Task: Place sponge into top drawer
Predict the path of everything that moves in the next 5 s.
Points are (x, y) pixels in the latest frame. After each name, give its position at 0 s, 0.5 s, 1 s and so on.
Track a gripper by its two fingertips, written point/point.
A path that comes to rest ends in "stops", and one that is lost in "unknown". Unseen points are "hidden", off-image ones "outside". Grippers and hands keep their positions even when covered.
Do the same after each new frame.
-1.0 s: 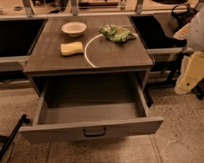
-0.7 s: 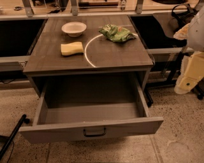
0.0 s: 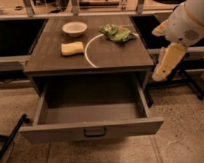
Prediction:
robot gripper with yellow fingers: (156, 78)/(153, 33) (137, 71)/(133, 29) (125, 67)/(123, 29) (117, 65)/(118, 30) (110, 63)/(113, 32) (101, 61)/(105, 32) (92, 59)/(98, 32) (85, 59)/(90, 33) (79, 59)/(82, 34) (75, 60)/(76, 38) (72, 60)/(72, 40)

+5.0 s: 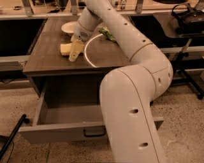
yellow sponge: (72, 49) (70, 52) (69, 53) (72, 58) (73, 62) (74, 68) (76, 80) (80, 89) (84, 95) (87, 97) (88, 98)
robot gripper with yellow fingers: (72, 60)/(72, 40) (70, 58)/(69, 47) (69, 57)/(68, 49) (72, 64)/(71, 54) (73, 68)/(73, 58) (74, 74)/(73, 64) (75, 87)/(75, 76) (78, 96)/(79, 86) (82, 101)/(83, 91) (85, 103)/(86, 93) (86, 104)/(88, 95)

